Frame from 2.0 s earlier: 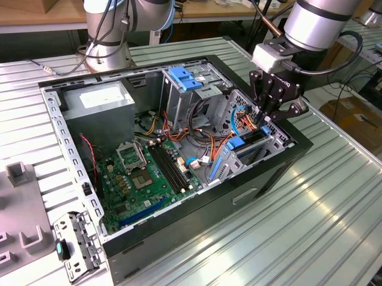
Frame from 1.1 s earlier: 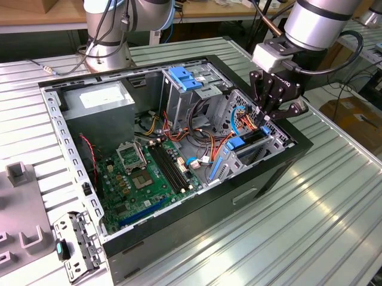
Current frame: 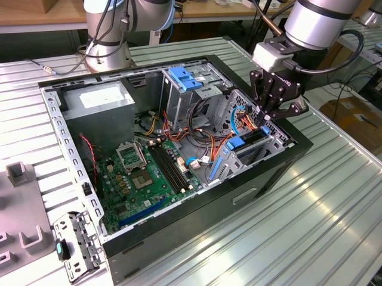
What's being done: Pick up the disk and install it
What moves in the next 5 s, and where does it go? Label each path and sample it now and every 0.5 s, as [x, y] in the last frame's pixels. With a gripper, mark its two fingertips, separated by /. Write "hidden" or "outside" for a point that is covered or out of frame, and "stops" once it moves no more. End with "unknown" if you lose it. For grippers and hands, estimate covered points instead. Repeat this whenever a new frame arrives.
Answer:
gripper: [260, 122]/[261, 122] [259, 123]/[260, 123] [257, 124]/[257, 124] [257, 124]/[257, 124] [259, 119]/[259, 119] [263, 112]/[263, 113] [263, 110]/[263, 110] [257, 104]/[258, 104] [252, 100]/[252, 101] [248, 99]/[248, 100] [248, 100]/[248, 100]

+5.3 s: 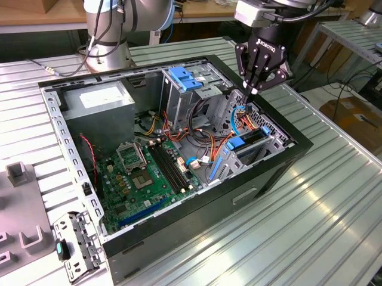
gripper: [248, 100]/[248, 100] [248, 100]/[248, 100] [249, 101]/[249, 101] [251, 101]/[252, 102] [249, 101]/[252, 103] [248, 103]/[253, 106] [247, 106]/[253, 109] [247, 108]/[252, 111] [248, 109]/[251, 111] [247, 111]/[249, 113] [247, 114]/[249, 115]

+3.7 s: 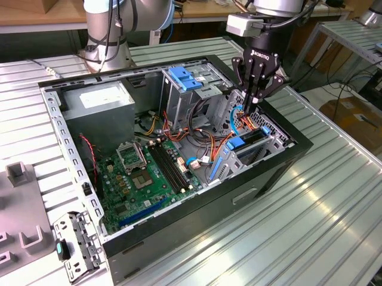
gripper: [248, 109]/[251, 111] [248, 110]/[250, 111] [246, 112]/[248, 114] [248, 115]/[250, 117] [251, 120]/[253, 122] [250, 121]/[253, 122] [251, 121]/[253, 122] [251, 121]/[253, 123] [250, 124]/[252, 126] [252, 127]/[254, 129] [252, 128]/[254, 129]

